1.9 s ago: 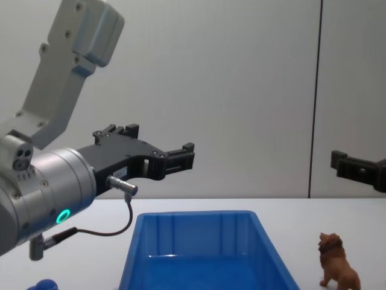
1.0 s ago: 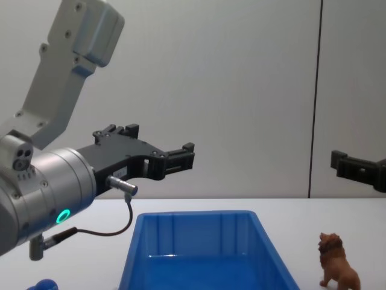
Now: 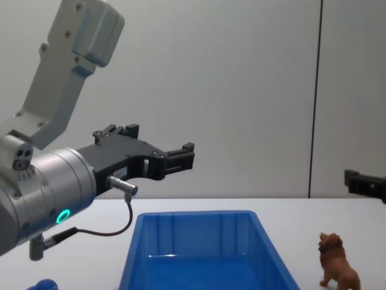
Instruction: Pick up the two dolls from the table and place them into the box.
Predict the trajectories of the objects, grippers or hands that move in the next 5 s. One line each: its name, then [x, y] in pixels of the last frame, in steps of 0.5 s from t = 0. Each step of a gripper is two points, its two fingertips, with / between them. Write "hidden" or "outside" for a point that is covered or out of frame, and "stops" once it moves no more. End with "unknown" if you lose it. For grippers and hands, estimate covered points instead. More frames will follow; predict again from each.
pink toy pig: hidden hidden hidden hidden [385, 274] [385, 245] [356, 206] [292, 191] [224, 258] [211, 276] [211, 276]
right gripper: [349, 175]/[385, 170] [373, 211]/[385, 205] outside outside outside outside [341, 206]/[368, 202] [286, 198]/[312, 195] [231, 203]/[265, 199] [228, 206]/[277, 200] [269, 203]/[323, 194]

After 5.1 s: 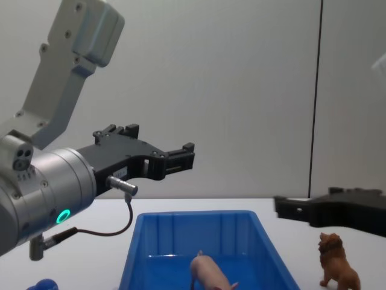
pink toy pig: [211, 276] [211, 276] [211, 276] [211, 276] [211, 276] [211, 276] [211, 276] [198, 282] [192, 288] stops
brown toy lion: [338, 265] [338, 265] [338, 265] [337, 264] [328, 254] [310, 208] [267, 213] [204, 264] [189, 268] stops
left gripper: [134, 129]/[189, 148] [134, 129]/[189, 148] [134, 129]/[189, 148] [134, 129]/[189, 148] [134, 129]/[189, 148] [134, 129]/[189, 148] [134, 129]/[189, 148] [134, 129]/[189, 148] [134, 129]/[189, 148] [130, 130]/[186, 150] [114, 139]/[170, 158]
right gripper: [279, 202]/[334, 193] [309, 223]/[367, 213] [320, 253]/[375, 244] [325, 276]/[363, 270] [326, 271]/[352, 267] [309, 225]/[335, 220] [267, 196]/[293, 191] [239, 192]/[276, 187] [265, 199]/[317, 193] [311, 202]/[365, 196] [335, 202]/[385, 198]

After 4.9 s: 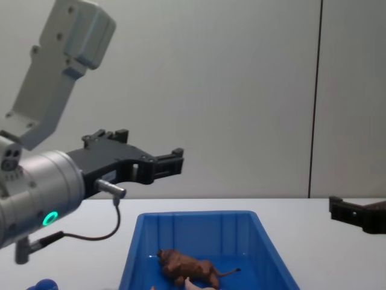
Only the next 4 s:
rounded blue toy: [44, 288] [44, 288] [44, 288] hidden [44, 288] [44, 284] [47, 268] [81, 213] [143, 173]
left gripper: [123, 134]/[179, 153] [78, 159]/[135, 178] [43, 199]/[100, 217] [36, 238]/[88, 256] [33, 268]/[75, 284] [38, 274]/[61, 283] [45, 250]/[63, 258] [77, 198]/[93, 204] [138, 156]/[152, 162]
right gripper: [334, 202]/[385, 198] [341, 202]/[385, 198] [344, 202]/[385, 198] stops

